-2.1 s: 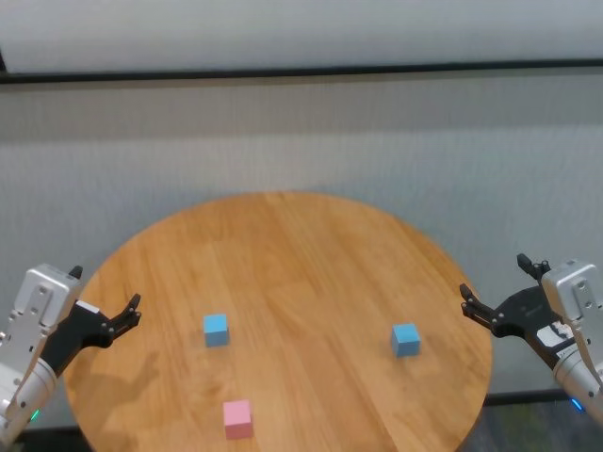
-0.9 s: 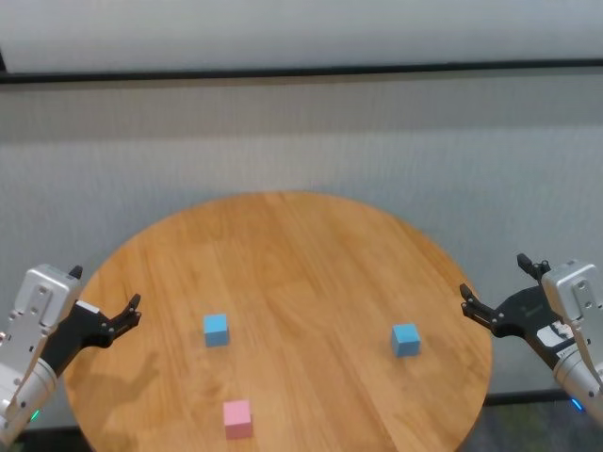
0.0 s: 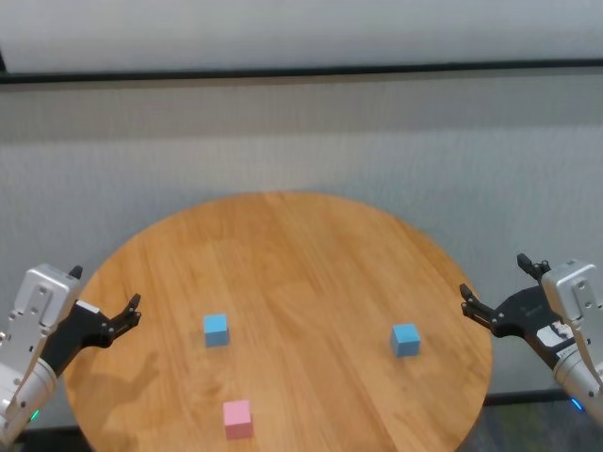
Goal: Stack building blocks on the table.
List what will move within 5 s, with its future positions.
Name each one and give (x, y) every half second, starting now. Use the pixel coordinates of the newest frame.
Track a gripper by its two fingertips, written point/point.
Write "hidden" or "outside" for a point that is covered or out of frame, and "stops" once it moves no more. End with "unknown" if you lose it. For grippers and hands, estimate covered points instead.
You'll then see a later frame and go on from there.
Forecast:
robot's left gripper: (78, 258)/(132, 285) (89, 255)/(142, 286) (109, 265)/(159, 305) (134, 285)/(180, 331) (182, 320)/(219, 373) (214, 338)/(244, 394) (230, 354)/(257, 409) (238, 364)/(264, 417) (242, 364)/(269, 414) (244, 369)/(269, 418) (240, 371)/(267, 418)

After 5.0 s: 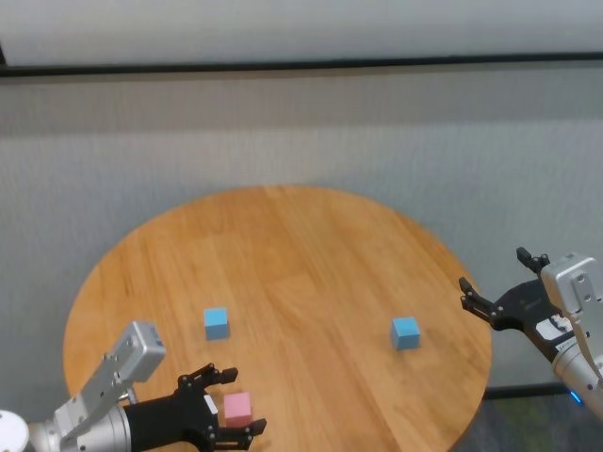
pink cube: (238, 412) (238, 412) (238, 412) (238, 412) (238, 413) (239, 391) (242, 352) (256, 311) (279, 292) (295, 298) (299, 307)
robot's left gripper: (240, 371)/(267, 418) (236, 371)/(263, 418) (235, 374)/(262, 421) (238, 381)/(260, 420) (238, 390)/(252, 415) (234, 385)/(245, 404) (237, 341)/(250, 359) (252, 290)/(266, 307) (275, 273)/(290, 289) (290, 278)/(306, 293) (295, 288)/(311, 302)

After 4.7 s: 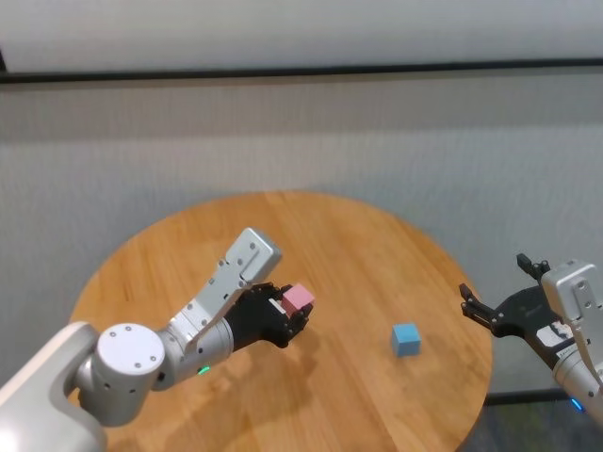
pink cube: (298, 300) (301, 311) (298, 313) (295, 316) stops
robot's left gripper: (293, 282)/(309, 297) (296, 291)/(311, 306) (294, 297)/(309, 310) (290, 299)/(305, 312) (289, 300)/(304, 313) (287, 298)/(309, 316) (279, 296)/(312, 326) (261, 295)/(299, 332) (222, 293)/(262, 332) (196, 295)/(238, 334) (199, 295)/(241, 334)
robot's right gripper: (464, 284)/(516, 258) (464, 284)/(516, 258) (464, 284)/(516, 258) (464, 284)/(516, 258) (464, 284)/(516, 258) (464, 284)/(516, 258) (464, 284)/(516, 258) (464, 284)/(516, 258) (464, 284)/(516, 258) (454, 289)/(506, 263) (421, 306)/(472, 284)

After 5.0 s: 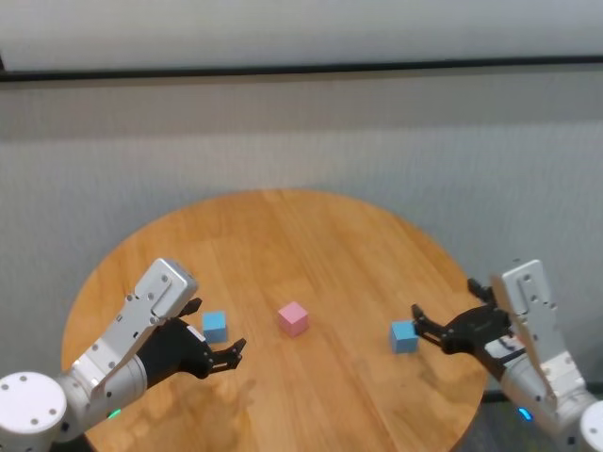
robot's right gripper: (421, 306)/(472, 284) (401, 317)/(452, 300) (388, 324)/(439, 309) (379, 334)/(430, 319) (375, 344)/(426, 329) (375, 347)/(426, 332) (375, 347)/(426, 333) (374, 343)/(424, 329) stops

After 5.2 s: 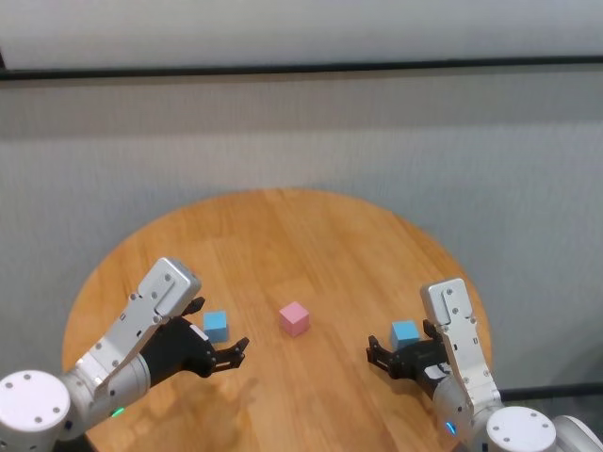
blue cube: (404, 337) (405, 337) (406, 335) (405, 334) (380, 312) (353, 290) (330, 288) (309, 291) (300, 288) (298, 291) (293, 292)
robot's right gripper: (374, 341)/(423, 328) (382, 339)/(419, 330) (391, 337)/(414, 332) (392, 335)/(410, 330) (370, 316)/(388, 308) (338, 296)/(355, 286) (308, 289)/(325, 279) (292, 294)/(308, 284) (286, 293)/(301, 283) (283, 296)/(298, 286) (280, 299)/(295, 288)

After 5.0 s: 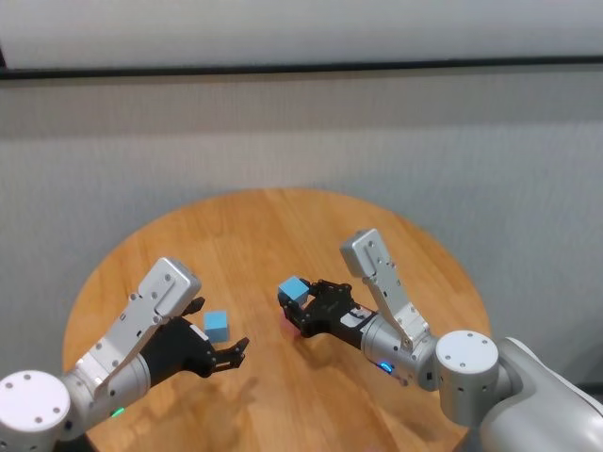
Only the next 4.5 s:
robot's right gripper: (280, 299)/(295, 288) (278, 302)/(293, 292) (278, 303)/(293, 293) (280, 304)/(295, 294) (283, 306)/(298, 295) (281, 306)/(299, 294) (275, 298)/(306, 278) (278, 266)/(320, 241) (314, 241)/(360, 217) (355, 251)/(402, 230)

